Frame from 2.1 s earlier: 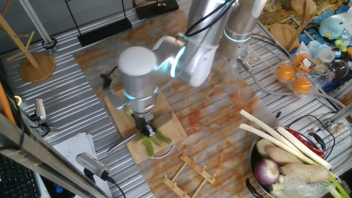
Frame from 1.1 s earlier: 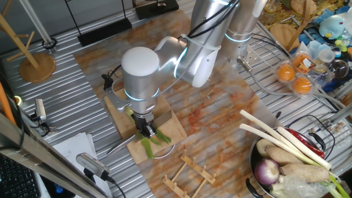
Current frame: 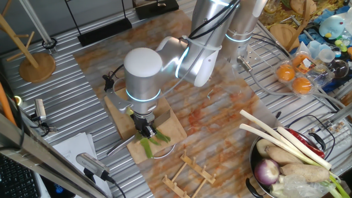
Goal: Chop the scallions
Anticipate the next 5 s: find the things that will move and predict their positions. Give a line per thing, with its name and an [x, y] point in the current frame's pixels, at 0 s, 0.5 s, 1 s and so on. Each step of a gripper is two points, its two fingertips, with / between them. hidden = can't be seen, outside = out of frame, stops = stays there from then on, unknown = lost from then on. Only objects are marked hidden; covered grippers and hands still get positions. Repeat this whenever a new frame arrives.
steel kitchen knife: [141, 131] [141, 131] [140, 131] [141, 131] [142, 129] [143, 127] [144, 127] [142, 128] [142, 128] [145, 126] [139, 130]
gripper: [144, 135]/[144, 135] [147, 132]/[147, 132] [145, 133]/[145, 133] [145, 134]/[145, 134] [147, 132]/[146, 132] [148, 130]/[148, 130] [149, 129]/[149, 128] [145, 131]/[145, 131] [146, 130]/[146, 129] [149, 128]/[149, 128] [142, 133]/[142, 133]

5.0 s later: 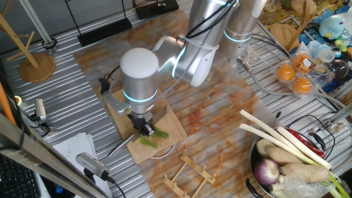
steel kitchen knife: [139, 130] [138, 131] [142, 128] [143, 127] [138, 129] [137, 127] [139, 124] [137, 126] [136, 127] [137, 127] [142, 124]
gripper: [142, 133]/[142, 133] [141, 135]/[140, 135] [147, 129]/[147, 129] [148, 127]/[148, 127] [142, 133]/[142, 133] [141, 132]/[140, 132] [143, 126]/[143, 126] [142, 126]/[142, 126] [139, 131]/[139, 131] [141, 131]/[140, 130] [146, 125]/[146, 124]

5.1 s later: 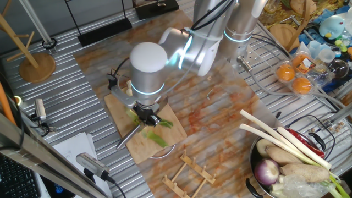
steel kitchen knife: [144, 123] [142, 123] [137, 127] [137, 127] [136, 125] [134, 120] [137, 122] [145, 129] [151, 134] [154, 134] [157, 132]
gripper: [147, 124]/[147, 124] [145, 126]/[145, 125] [141, 130]/[141, 130] [140, 130]/[140, 129] [139, 126]/[139, 126] [138, 122]/[138, 122] [142, 126]/[142, 126] [150, 132]/[150, 132] [155, 136]/[155, 136] [158, 136]/[157, 136] [160, 134]/[160, 134]

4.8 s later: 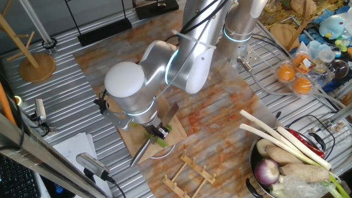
steel kitchen knife: [156, 134] [157, 132] [157, 131] [156, 130] [154, 127] [154, 126] [154, 127] [151, 130] stops
gripper: [159, 135]/[159, 135] [162, 132]/[162, 132] [162, 132]/[162, 132] [161, 131]/[161, 131] [158, 127]/[158, 127] [159, 126]/[158, 126] [159, 128]/[158, 128] [156, 132]/[156, 132] stops

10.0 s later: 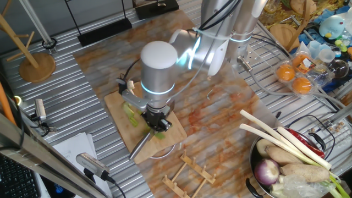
steel kitchen knife: [153, 129] [151, 130] [148, 133] [145, 136] [147, 134] [149, 132] [150, 130] [147, 133] [145, 135] stops
gripper: [156, 131]/[156, 131] [155, 132]/[155, 132] [152, 134]/[151, 134] [148, 139]/[147, 139] [148, 139]/[148, 139] [151, 135]/[151, 135] [154, 131]/[154, 131] [152, 133]/[152, 133] [148, 138]/[148, 138] stops

